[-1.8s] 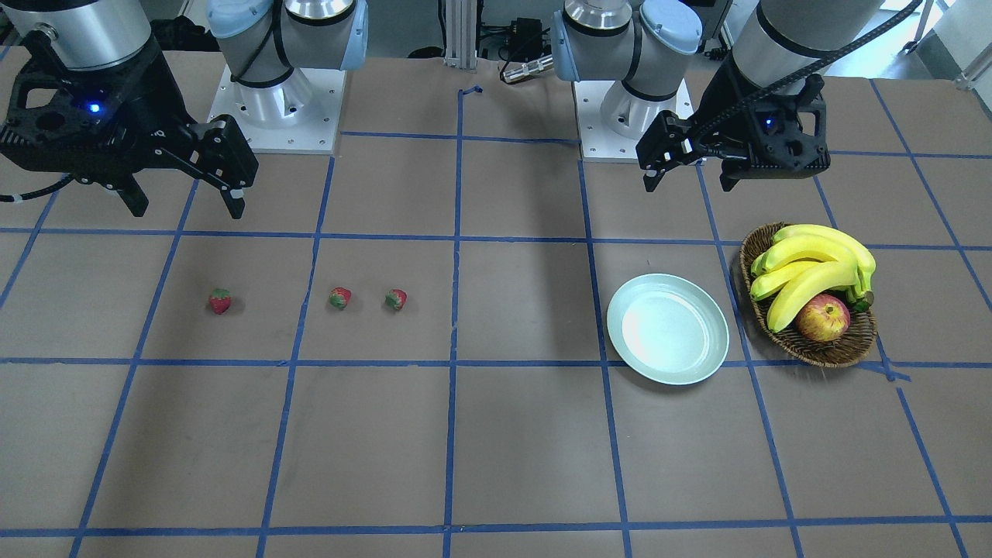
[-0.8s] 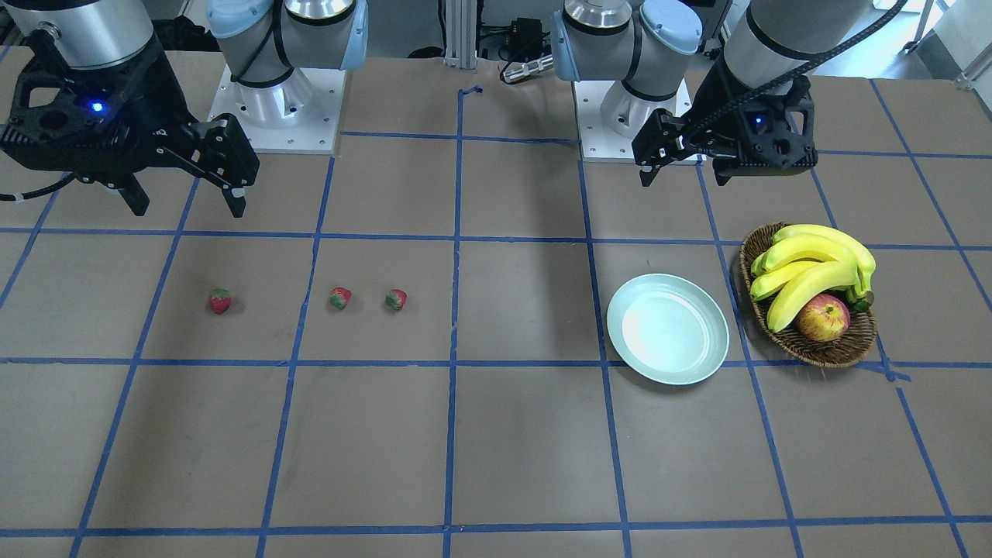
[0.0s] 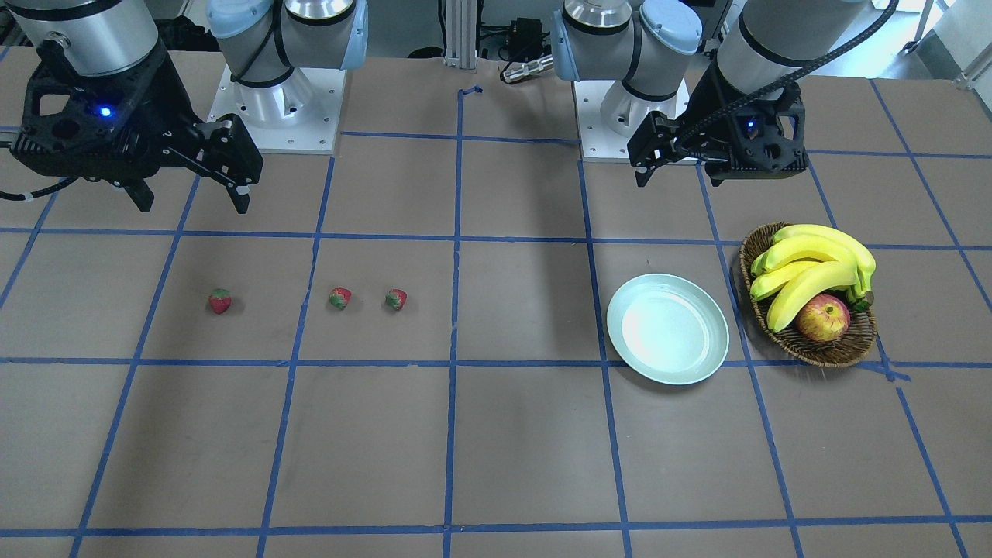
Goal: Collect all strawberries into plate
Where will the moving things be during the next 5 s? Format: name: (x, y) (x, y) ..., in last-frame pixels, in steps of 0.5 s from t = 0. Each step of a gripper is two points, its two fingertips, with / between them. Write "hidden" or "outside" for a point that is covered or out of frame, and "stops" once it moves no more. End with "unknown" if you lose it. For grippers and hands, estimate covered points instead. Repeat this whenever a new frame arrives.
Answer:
red strawberry: (395, 299) (395, 299) (395, 299) (395, 299) (395, 299) hidden hidden hidden hidden hidden (525, 302)
robot's left gripper: (709, 181)/(641, 183) (709, 182)/(641, 183) (708, 183)/(640, 184) (707, 183)/(640, 184) (707, 183)/(640, 184) (722, 181)/(652, 181) (720, 184)/(651, 184) (710, 192)/(642, 191) (712, 201)/(644, 199) stops
robot's right gripper: (241, 207)/(152, 205) (262, 220)/(178, 219) (357, 261)/(287, 254) (417, 280)/(359, 273) (420, 286)/(368, 279) (415, 295)/(377, 290) (417, 305)/(381, 300) (410, 305)/(392, 303) (474, 296)/(456, 295) (518, 295)/(501, 293) (525, 295)/(484, 288)

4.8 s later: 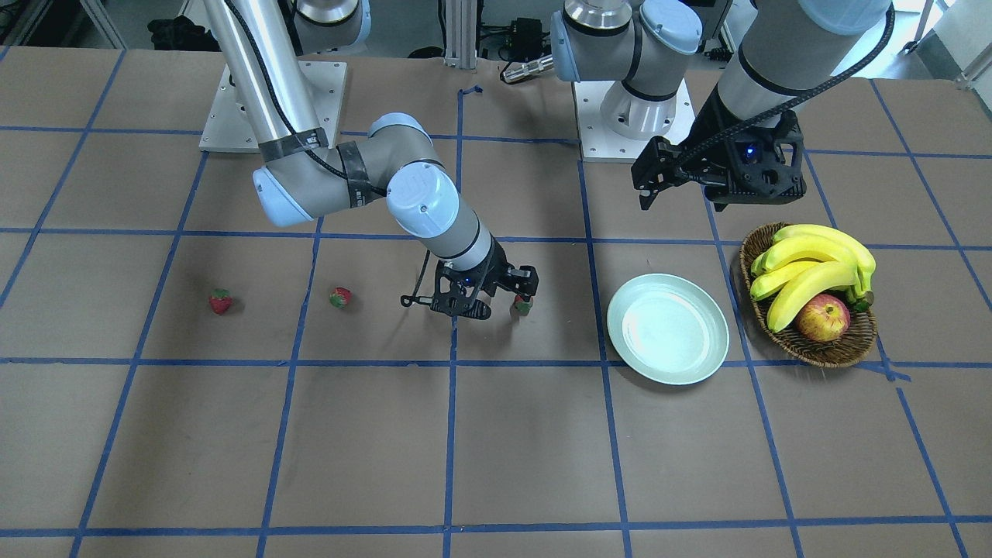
red strawberry: (521, 305) (531, 297) (541, 290) stops
red strawberry: (339, 298) hidden hidden hidden hidden (341, 298) (363, 300) (417, 301) (471, 302) (511, 302) (508, 301)
robot's left gripper: (712, 207)/(645, 206) (707, 194)/(641, 193) (729, 182)/(661, 184) (730, 181)/(661, 183) (720, 182)/(653, 183) (721, 182)/(654, 183) (721, 184)/(654, 186) (726, 185)/(659, 187) (727, 188)/(660, 190) stops
robot's right gripper: (525, 295)/(497, 291) (493, 295)/(441, 288) (389, 297)/(334, 288) (360, 286)/(309, 277) (367, 288)/(324, 282) (368, 296)/(328, 291) (356, 298)/(339, 296) (426, 293)/(410, 289) (509, 289)/(494, 284) (526, 291)/(487, 276) (487, 300)/(436, 286)

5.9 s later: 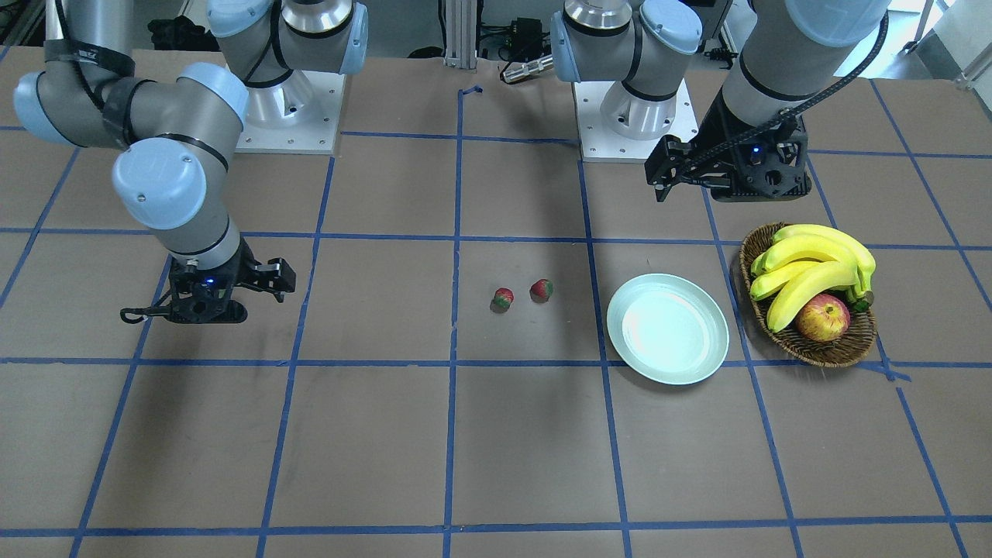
red strawberry: hidden hidden (229, 300) (257, 298) (285, 295) (361, 298) (451, 302) (520, 306) (516, 308) stops
robot's left gripper: (728, 195)/(661, 197) (728, 196)/(660, 198) (730, 207)/(663, 210) (731, 220)/(665, 223) stops
robot's right gripper: (280, 297)/(220, 297) (255, 292)/(201, 295) (253, 296)/(206, 300) (238, 303)/(217, 304) (278, 299)/(259, 299) (418, 298)/(400, 295) (516, 311)/(499, 307) (535, 307)/(518, 303) (542, 305)/(505, 295) (540, 301)/(487, 291) (460, 288)/(393, 280)

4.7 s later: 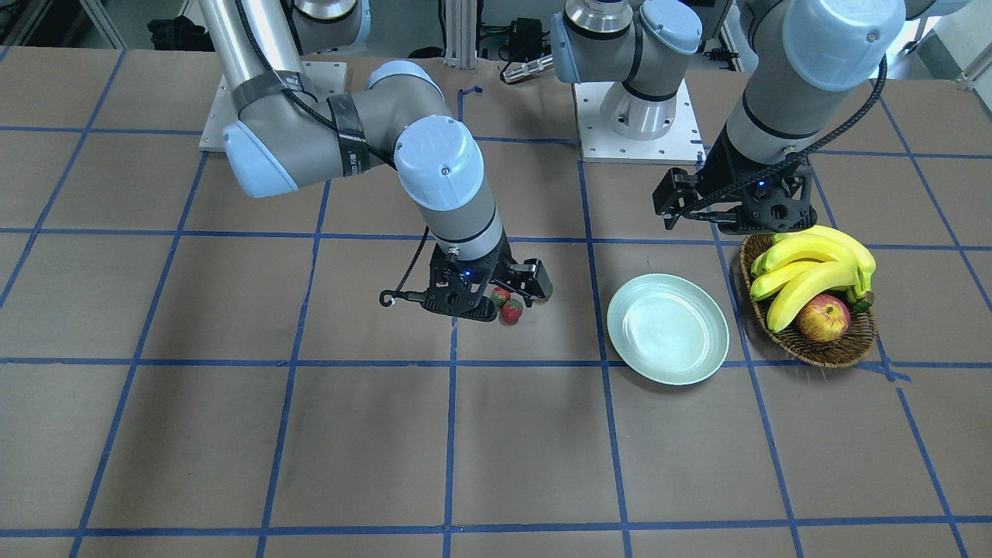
red strawberry: (511, 310) (511, 310) (511, 310) (511, 310) (511, 310) (511, 310) hidden hidden hidden hidden (519, 336)
robot's left gripper: (736, 220)/(669, 224) (732, 220)/(666, 224) (726, 229)/(660, 232) (653, 282)/(592, 277) (595, 306)/(542, 297) (563, 311)/(513, 299) (546, 312)/(498, 295) (538, 310)/(491, 291) (533, 313)/(493, 297) (519, 316)/(502, 309) (528, 322)/(510, 315)
robot's right gripper: (528, 300)/(471, 291) (408, 262)/(337, 257) (305, 174)/(222, 173) (277, 193)/(187, 190) (279, 191)/(189, 192) (279, 185)/(189, 188) (276, 187)/(186, 189) (252, 194)/(161, 194) (265, 191)/(176, 195) (263, 190)/(174, 193) (260, 187)/(171, 187)

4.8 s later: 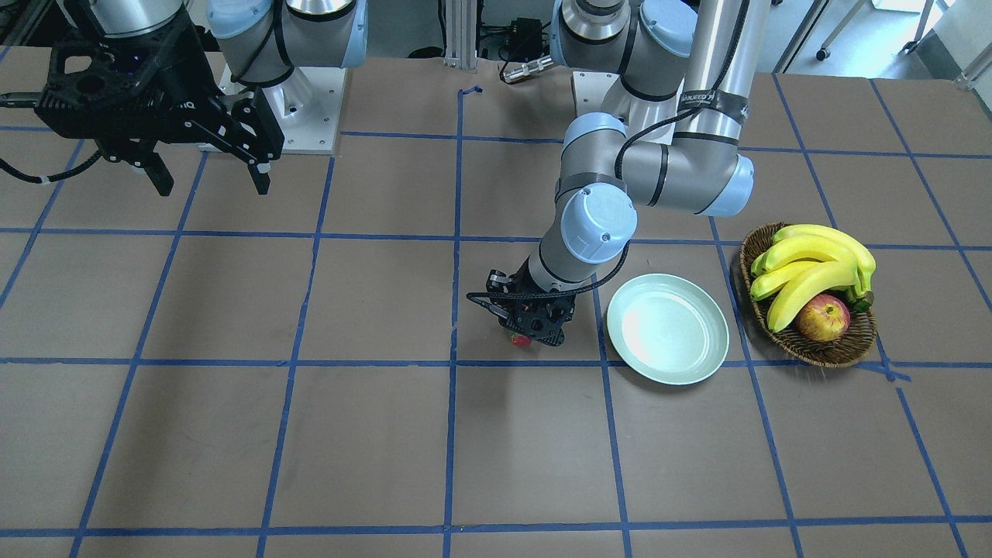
robot's left gripper: (520, 320)/(502, 313) (575, 327)/(555, 322) (674, 344)/(654, 340) (709, 340)/(690, 336) (717, 347)/(685, 341) (735, 355)/(679, 347) (671, 355)/(615, 356) (590, 356)/(536, 359) (560, 351)/(510, 352) (550, 347)/(504, 347) (543, 339)/(502, 339)

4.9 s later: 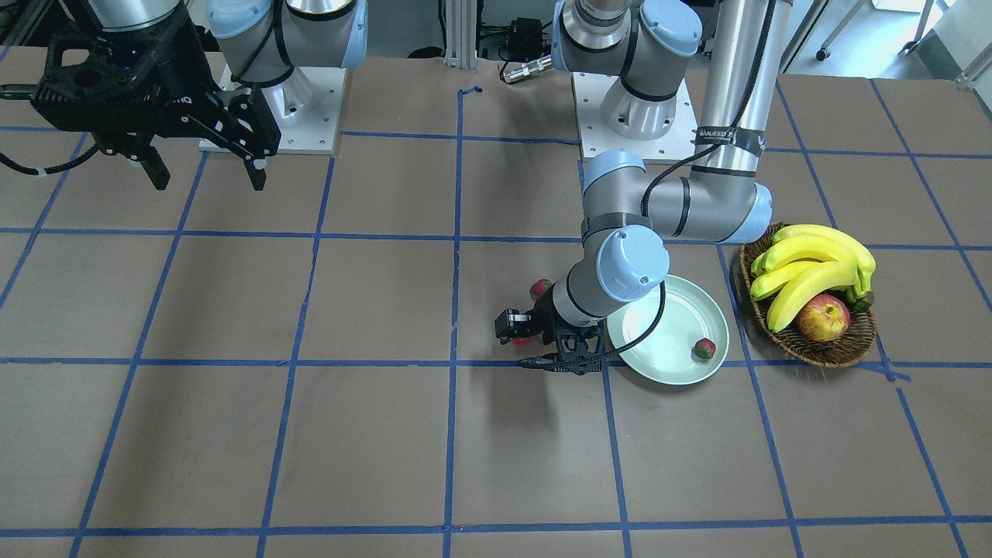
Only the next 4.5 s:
red strawberry: (519, 336) (523, 339) (579, 350) hidden hidden hidden (690, 325) stops
robot's left gripper: (544, 339)/(502, 339) (530, 343)/(510, 343) (578, 355)/(554, 357) (684, 349)/(659, 350) (700, 325)/(679, 327) (706, 313)/(671, 317) (670, 314)/(623, 327) (585, 298)/(537, 315) (560, 289)/(513, 304) (559, 281)/(513, 294)

